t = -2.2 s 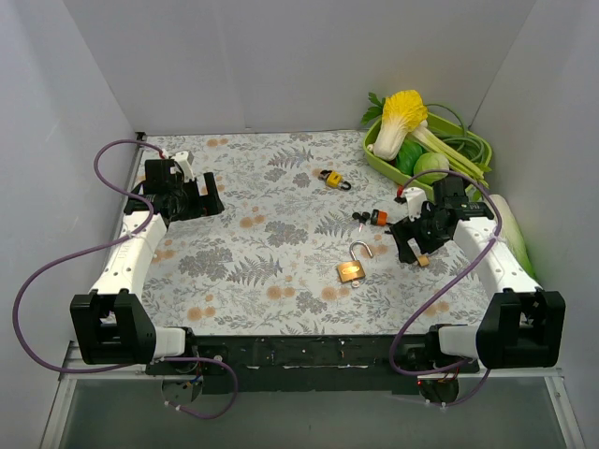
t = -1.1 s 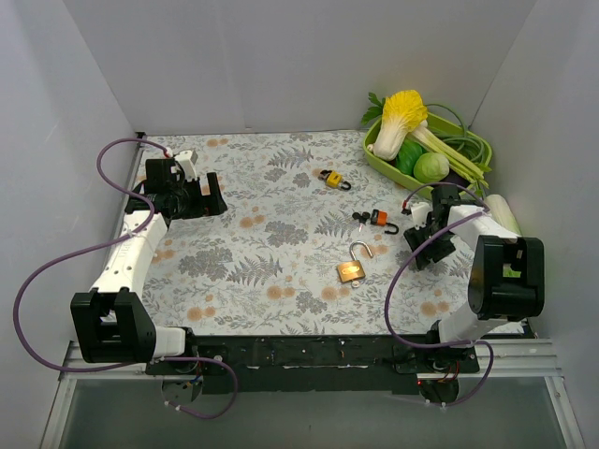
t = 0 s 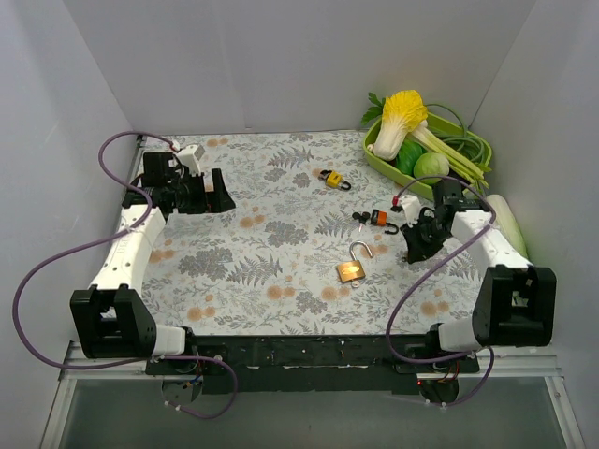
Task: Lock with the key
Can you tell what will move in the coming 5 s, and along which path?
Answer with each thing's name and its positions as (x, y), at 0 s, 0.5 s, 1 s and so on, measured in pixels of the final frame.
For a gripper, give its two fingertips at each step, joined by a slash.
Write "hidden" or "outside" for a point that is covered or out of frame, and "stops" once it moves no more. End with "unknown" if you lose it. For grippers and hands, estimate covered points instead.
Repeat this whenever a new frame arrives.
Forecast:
small brass padlock: hidden hidden hidden (307, 291) hidden hidden hidden hidden (308, 233) stops
small silver key: (403, 259) hidden hidden hidden hidden hidden hidden hidden (326, 236) (328, 234) hidden
robot's left gripper: (208, 206)/(236, 204) (263, 217)/(274, 216) (288, 255)/(286, 264) (301, 255)/(291, 282) (309, 282)/(301, 299) (308, 290)/(306, 294) (304, 295)/(303, 298) (297, 250)/(298, 251) (295, 233)/(295, 235) (295, 228)/(296, 230) (295, 225)/(296, 226)
robot's right gripper: (410, 258)/(412, 256) (352, 276)/(349, 270) (337, 292)/(333, 286) (331, 308)/(326, 303) (327, 310)/(321, 305) (327, 310)/(321, 304) (337, 303)/(318, 271) (326, 258)/(329, 222) (315, 229)/(319, 200) (314, 257)/(311, 224) (313, 241)/(313, 226)

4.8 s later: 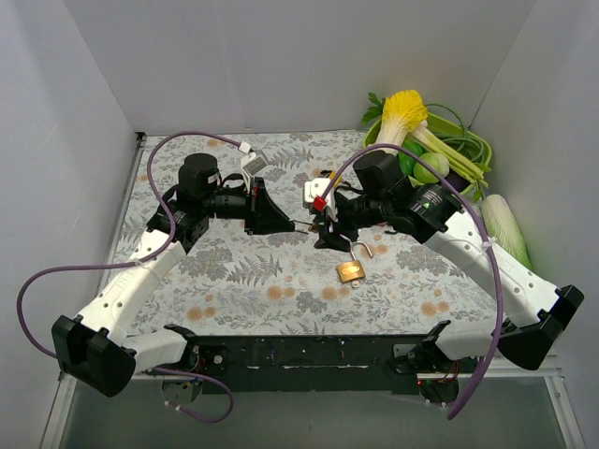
small brass padlock: (308, 227) (307, 231) (306, 236) (310, 243) (311, 241) (296, 195) (288, 168) (278, 176) hidden hidden (278, 179)
robot's left gripper: (295, 226)/(296, 227) (294, 227)/(295, 228) (296, 234)/(297, 236) (304, 240)/(305, 242) (306, 240)/(306, 242) (263, 183)/(276, 184) (260, 172)/(272, 156) (270, 179)/(281, 167) stops
robot's right gripper: (313, 246)/(313, 223) (312, 236)/(312, 232) (312, 246)/(311, 242) (314, 253)/(314, 250) (316, 253)/(316, 250) (303, 198)/(305, 195) (288, 182)/(290, 180) (274, 182)/(277, 180) (275, 184)/(277, 182) (277, 185)/(279, 183) (278, 189)/(280, 187)

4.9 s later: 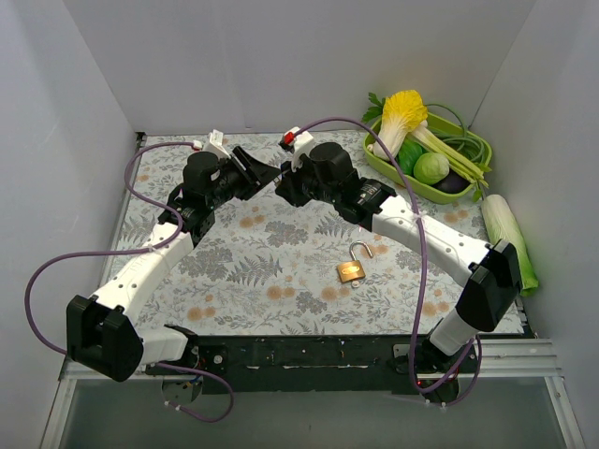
small brass padlock: (280, 180) (271, 178) (268, 178) (265, 175) (260, 172) (242, 168) (195, 187) (167, 226) (167, 226) (167, 226) hidden
small silver key: hidden hidden (278, 188) (278, 191) (279, 195) (281, 201) (291, 200) (290, 200) (288, 199) (281, 188) (267, 185)
robot's left gripper: (270, 176)/(278, 169) (273, 175)/(278, 170) (263, 171)/(267, 166) (265, 171)/(269, 166) (263, 173)/(267, 167) (239, 156)/(243, 149) (188, 186)/(195, 183) (164, 224)/(172, 222) (160, 223)/(178, 220) (181, 181)/(194, 170) (239, 177)/(249, 168)
robot's right gripper: (278, 189)/(280, 187) (275, 192)/(281, 187) (281, 198)/(286, 193) (275, 193)/(279, 190) (277, 192)/(277, 192) (281, 210)/(281, 210) (292, 204)/(292, 204) (291, 206)/(291, 206) (289, 204)/(289, 204) (286, 190)/(286, 190) (266, 191)/(266, 191)

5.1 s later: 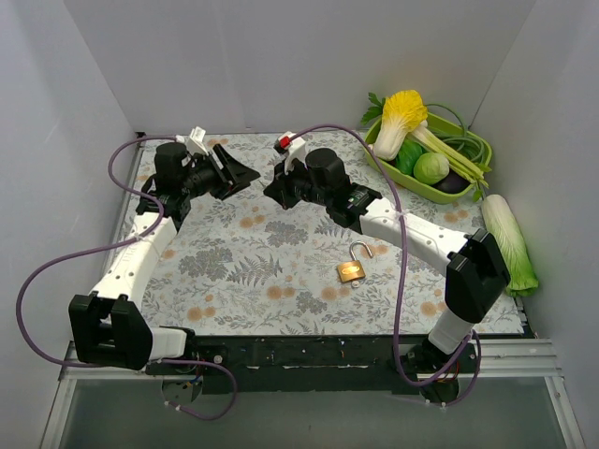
robot's left gripper: (250, 181)/(258, 173) (260, 181)/(264, 177) (260, 180)/(261, 179) (215, 210)/(217, 210) (189, 226)/(190, 226) (179, 226)/(182, 226) (171, 226)/(184, 225) (183, 185)/(201, 182) (187, 152)/(215, 145) (188, 161)/(215, 151) (186, 161)/(214, 151)
robot's right gripper: (265, 190)/(265, 190) (263, 191)/(263, 191) (257, 195)/(268, 187) (302, 208)/(320, 193) (314, 230)/(329, 216) (314, 228)/(330, 215) (314, 227)/(329, 215) (321, 228)/(334, 212) (343, 243)/(362, 228) (340, 275)/(364, 261) (337, 277)/(362, 263)

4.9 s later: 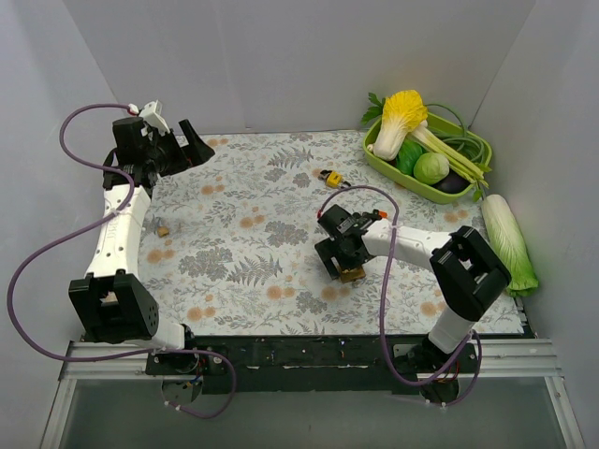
large brass padlock: (353, 265) (353, 265) (350, 266) (347, 267) (343, 267) hidden (308, 263) (306, 267) (306, 268) (306, 263) (311, 252)
robot's left gripper: (187, 160)/(214, 150) (186, 164)/(214, 153) (186, 165)/(213, 154) (193, 175)/(219, 163) (246, 226)/(263, 215) (270, 238)/(283, 229) (271, 228)/(274, 260) (293, 250)/(290, 270) (294, 262)/(293, 264) (291, 258)/(291, 261) (295, 250)/(295, 253)
robot's right gripper: (337, 276)/(362, 262) (336, 277)/(361, 264) (333, 275)/(357, 262) (339, 273)/(352, 266) (330, 271)/(344, 256) (318, 262)/(327, 242) (314, 279)/(317, 256) (310, 287)/(312, 265) (308, 288)/(309, 265) (310, 266)/(316, 234) (324, 266)/(325, 233)

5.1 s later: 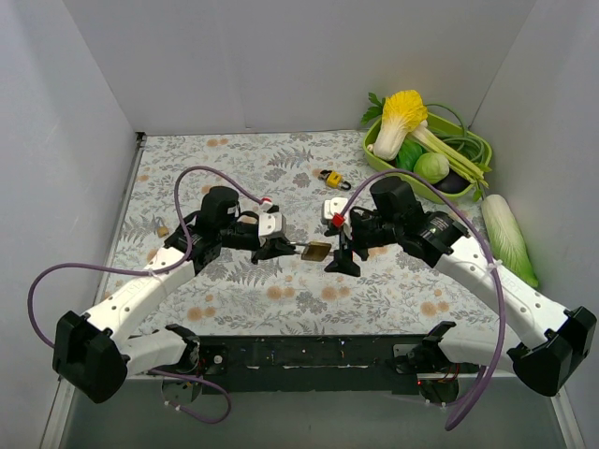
robot's left gripper: (296, 249)/(296, 252) (300, 241)/(300, 244) (301, 244)/(301, 247) (297, 239)/(296, 252) (296, 244)/(296, 250) (297, 245)/(297, 249) (298, 245)/(298, 248) (302, 253)/(303, 255) (304, 265)/(305, 267) (304, 267)/(305, 270) (306, 250)/(306, 254)
robot's right gripper: (324, 268)/(324, 235) (320, 271)/(318, 241) (316, 255)/(316, 249) (319, 257)/(319, 251) (319, 258)/(319, 252) (319, 257)/(319, 252) (320, 253)/(320, 247) (318, 260)/(318, 254) (315, 273)/(316, 268) (314, 276)/(314, 271) (316, 275)/(314, 263)

